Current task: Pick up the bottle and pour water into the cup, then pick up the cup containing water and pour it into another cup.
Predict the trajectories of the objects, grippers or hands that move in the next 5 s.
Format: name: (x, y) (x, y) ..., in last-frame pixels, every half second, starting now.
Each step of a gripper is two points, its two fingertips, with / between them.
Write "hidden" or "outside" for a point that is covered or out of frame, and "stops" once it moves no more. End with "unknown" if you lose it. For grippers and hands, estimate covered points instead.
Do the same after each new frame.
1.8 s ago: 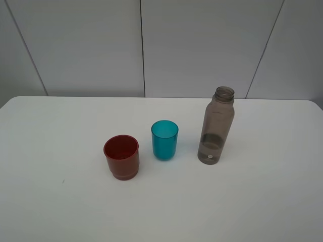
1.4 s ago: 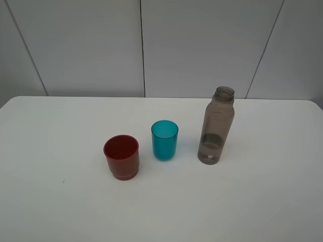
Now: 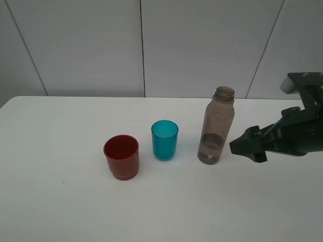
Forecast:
translucent brown bottle: (216, 126) (216, 126) (216, 126) (216, 126) (216, 126) (216, 125) (215, 125) (215, 121) (212, 113) (209, 107) (210, 107)
black robot gripper: (231, 148)/(239, 141) (216, 137)/(230, 128) (202, 126)/(220, 115) (197, 119)/(218, 108) (199, 116)/(220, 105) (201, 113)/(220, 105) (200, 112)/(217, 106) (198, 110)/(217, 104) (194, 107)/(212, 100) (190, 106)/(208, 96) (189, 110)/(206, 95)

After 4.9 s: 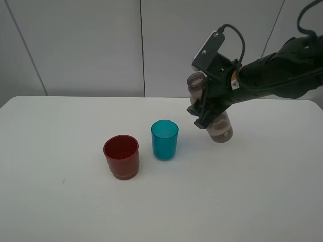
translucent brown bottle: (209, 108) (211, 105) (206, 103) (210, 107) (209, 107) (208, 104) (207, 101) (207, 98) (206, 94) (207, 92) (207, 91)
black robot gripper: (189, 110)/(206, 95) (191, 109)/(205, 93) (187, 112)/(197, 92) (192, 122)/(196, 97) (192, 127)/(191, 100) (193, 129)/(188, 101) (195, 126)/(187, 99) (195, 124)/(185, 98) (195, 122)/(183, 97) stops

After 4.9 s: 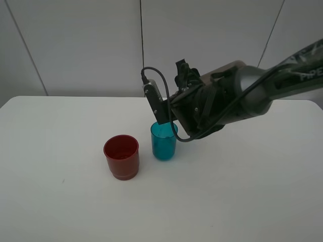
translucent brown bottle: (207, 91) (207, 89) (207, 87) (206, 87) (202, 87) (202, 87) (203, 89) (211, 86) (225, 78) (237, 76) (243, 85)
black robot gripper: (196, 120)/(183, 95) (197, 119)/(183, 94) (197, 117)/(181, 94) (197, 116)/(181, 94) (197, 116)/(177, 96) (197, 116)/(177, 96) (194, 118)/(179, 94) (191, 109)/(188, 82) (200, 90)/(213, 72) (214, 77)/(234, 67) (226, 78)/(245, 73)

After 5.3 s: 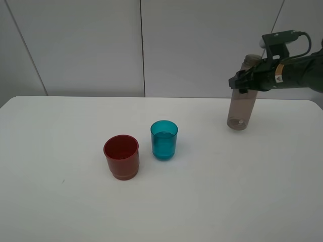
translucent brown bottle: (244, 93) (238, 101) stops
black robot gripper: (230, 83)/(247, 80) (223, 91)/(242, 87) (223, 93)/(241, 88) (223, 92)/(242, 88) (220, 91)/(246, 87) (226, 84)/(249, 81) (234, 79)/(249, 77) (220, 105)/(230, 102) (190, 144)/(205, 139) (178, 156)/(200, 140) (176, 154)/(201, 130)

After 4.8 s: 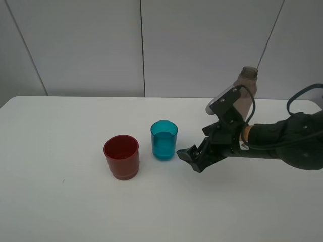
black robot gripper: (177, 153)/(203, 130) (174, 155)/(197, 131) (168, 153)/(188, 127) (163, 152)/(183, 127) (160, 148)/(181, 123) (157, 146)/(179, 123) (153, 147)/(174, 125) (149, 150)/(170, 127) (148, 149)/(170, 127) (148, 149)/(170, 127) (150, 147)/(168, 128)

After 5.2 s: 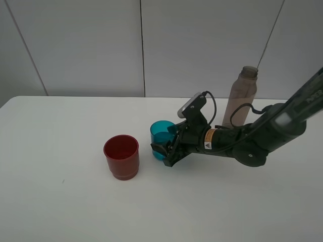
translucent teal cup: (164, 140) (164, 140) (166, 134) (170, 126) (167, 129) (159, 134) (155, 131) (154, 135) (153, 132) (151, 127) (150, 125)
black robot gripper: (151, 146)/(168, 129) (152, 145)/(168, 129) (154, 139)/(170, 122) (158, 133)/(175, 114) (155, 138)/(171, 115) (148, 145)/(162, 120) (145, 145)/(157, 117) (146, 150)/(154, 120) (147, 148)/(152, 117) (147, 145)/(149, 113) (147, 143)/(148, 110)

